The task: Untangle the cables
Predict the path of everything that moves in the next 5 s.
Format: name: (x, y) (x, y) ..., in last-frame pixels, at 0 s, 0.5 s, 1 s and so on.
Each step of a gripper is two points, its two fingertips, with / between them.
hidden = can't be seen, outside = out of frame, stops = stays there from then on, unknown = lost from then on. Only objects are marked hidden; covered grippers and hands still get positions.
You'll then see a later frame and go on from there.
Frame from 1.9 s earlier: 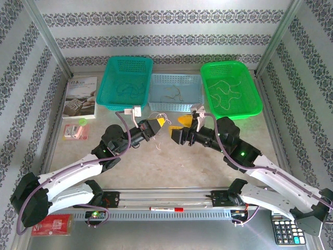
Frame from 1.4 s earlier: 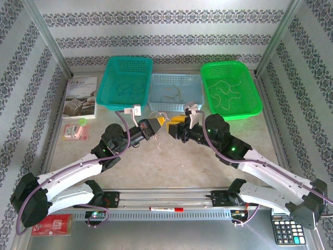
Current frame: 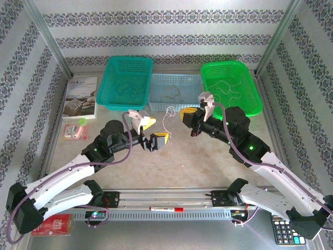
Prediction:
thin white cable: (169, 118) (172, 117) (174, 116) (177, 115) (182, 111) (186, 107) (188, 82) (177, 64) (224, 57) (226, 70) (222, 85)
robot's left gripper: (156, 121)/(168, 134) (161, 121)/(170, 131) (167, 122)/(167, 122) (155, 124)/(155, 125) (149, 125)/(149, 126) (145, 122)/(151, 126) (141, 116)/(154, 126) (138, 115)/(153, 124) (140, 113)/(155, 121) (138, 112)/(152, 120) (138, 114)/(152, 122)
robot's right gripper: (180, 112)/(180, 112) (178, 115)/(178, 115) (182, 113)/(182, 113) (211, 98)/(211, 98) (227, 94)/(227, 94) (210, 82)/(210, 82) (200, 34)/(200, 34) outside outside (219, 78)/(219, 78) (232, 67)/(232, 67)

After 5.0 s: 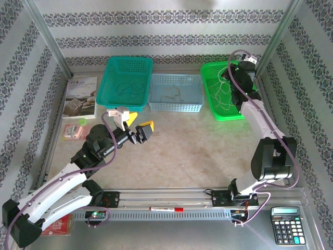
thin white cable: (222, 85) (228, 93) (230, 95) (229, 94) (229, 93) (229, 93) (228, 94) (228, 93) (228, 93) (226, 91) (220, 86)
robot's left gripper: (138, 114)/(152, 122) (139, 115)/(154, 122) (142, 112)/(157, 120) (143, 113)/(158, 120) (144, 110)/(158, 118) (144, 110)/(158, 117) (144, 109)/(158, 116) stops
robot's right gripper: (232, 66)/(232, 66) (227, 75)/(237, 80) (223, 80)/(236, 84) (241, 87)/(251, 96) (241, 91)/(250, 100) (238, 90)/(245, 98) (229, 88)/(233, 92) (230, 85)/(238, 92) (240, 91)/(247, 99) (239, 91)/(240, 91) (225, 81)/(225, 81)

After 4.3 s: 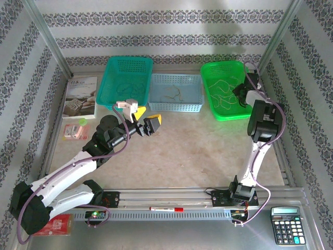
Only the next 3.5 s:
thin white cable: (228, 93) (222, 88) (219, 87) (221, 91) (221, 91) (222, 91) (221, 89) (221, 87)
robot's left gripper: (146, 108)/(160, 116) (145, 108)/(159, 115) (144, 107)/(158, 114) (141, 110)/(155, 116) (104, 110)/(124, 109) (94, 123)/(113, 122) (99, 121)/(117, 122) (99, 115)/(117, 115)
robot's right gripper: (238, 91)/(243, 97) (233, 87)/(233, 87) (224, 81)/(224, 82) (224, 79)/(236, 90) (217, 94)/(234, 101) (224, 120)/(243, 124) (219, 117)/(237, 118) (216, 112)/(233, 112)

